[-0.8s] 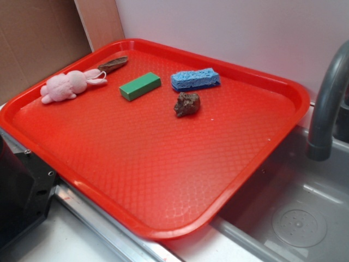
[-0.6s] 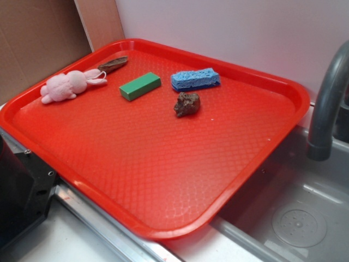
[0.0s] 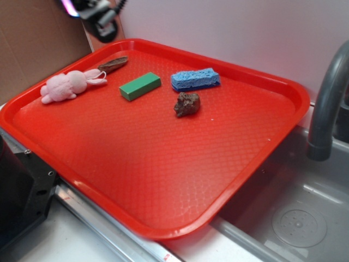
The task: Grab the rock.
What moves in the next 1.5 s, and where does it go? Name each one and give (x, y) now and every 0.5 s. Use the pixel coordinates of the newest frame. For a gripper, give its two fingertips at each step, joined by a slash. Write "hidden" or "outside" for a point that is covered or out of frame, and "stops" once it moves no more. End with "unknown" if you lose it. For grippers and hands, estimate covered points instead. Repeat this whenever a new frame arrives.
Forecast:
robot's right gripper: (84, 21)/(108, 38) (162, 71)/(179, 94) (181, 100)/(197, 122) (181, 104)/(194, 121)

